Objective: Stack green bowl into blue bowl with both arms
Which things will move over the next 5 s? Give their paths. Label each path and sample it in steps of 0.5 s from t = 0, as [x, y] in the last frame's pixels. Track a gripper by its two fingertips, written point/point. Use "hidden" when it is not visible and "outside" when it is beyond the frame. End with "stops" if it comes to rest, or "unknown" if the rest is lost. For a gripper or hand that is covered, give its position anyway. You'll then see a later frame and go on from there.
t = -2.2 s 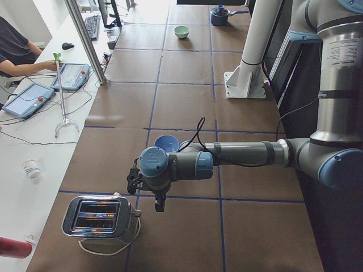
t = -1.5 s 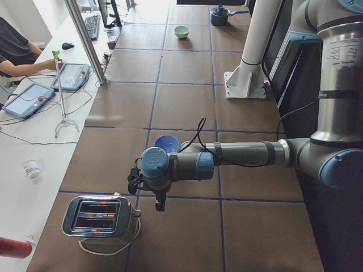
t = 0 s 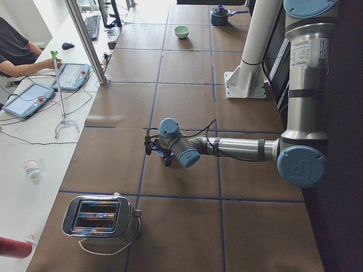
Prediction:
blue bowl: [167, 146] [167, 146] [168, 137] [170, 109] [173, 82] [174, 77] [176, 79] stops
robot's left gripper: [167, 164]/[166, 148] [170, 162]/[169, 150] [172, 154]/[172, 153] [164, 121]/[164, 120] [174, 87]/[174, 86] [181, 82]/[180, 81] [180, 85]/[180, 84] [176, 85]/[173, 77] [173, 81]/[168, 70] [176, 82]/[172, 70] [178, 83]/[173, 72]
robot's right gripper: outside outside outside [180, 0]/outside [180, 0]/outside [180, 0]/outside [180, 0]/outside [180, 3]/outside [181, 13]/[181, 10] [182, 24]/[183, 21] [183, 31]/[183, 27]

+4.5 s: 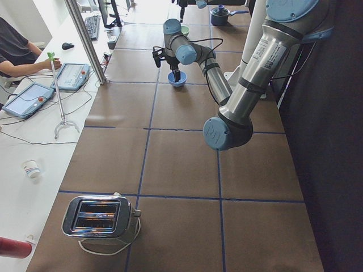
green bowl: [181, 32] [181, 32] [180, 32] [179, 31] [177, 38] [176, 50] [175, 61] [175, 71] [177, 76] stops
robot's left gripper: [176, 81]/[172, 70] [178, 83]/[173, 72] [177, 85]/[173, 73] [177, 92]/[173, 80] [175, 109]/[173, 96] [170, 131]/[173, 118] [168, 140]/[171, 126] [168, 142]/[171, 128] [168, 143]/[171, 129] [168, 143]/[170, 129] [163, 139]/[166, 125]
robot's right gripper: [182, 24]/[183, 21] [183, 31]/[183, 27] [181, 33]/[182, 31] [181, 32]/[181, 32] [175, 31]/[175, 31] [170, 42]/[171, 42] [177, 61]/[177, 61] [177, 71]/[177, 71] [176, 70]/[176, 70] [174, 63]/[176, 61] [169, 46]/[172, 42]

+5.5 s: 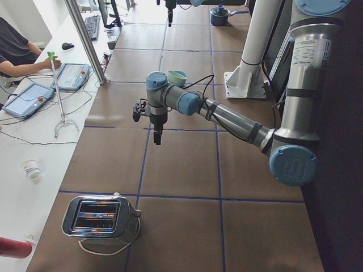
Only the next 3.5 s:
robot's left gripper: [159, 145]/[161, 130] [157, 166]/[161, 150] [159, 192]/[164, 173] [163, 201]/[166, 180] [167, 205]/[170, 184] stops
robot's right gripper: [170, 28]/[170, 23] [173, 10]/[171, 6] [178, 4]/[176, 1] [181, 5]/[180, 1] stops

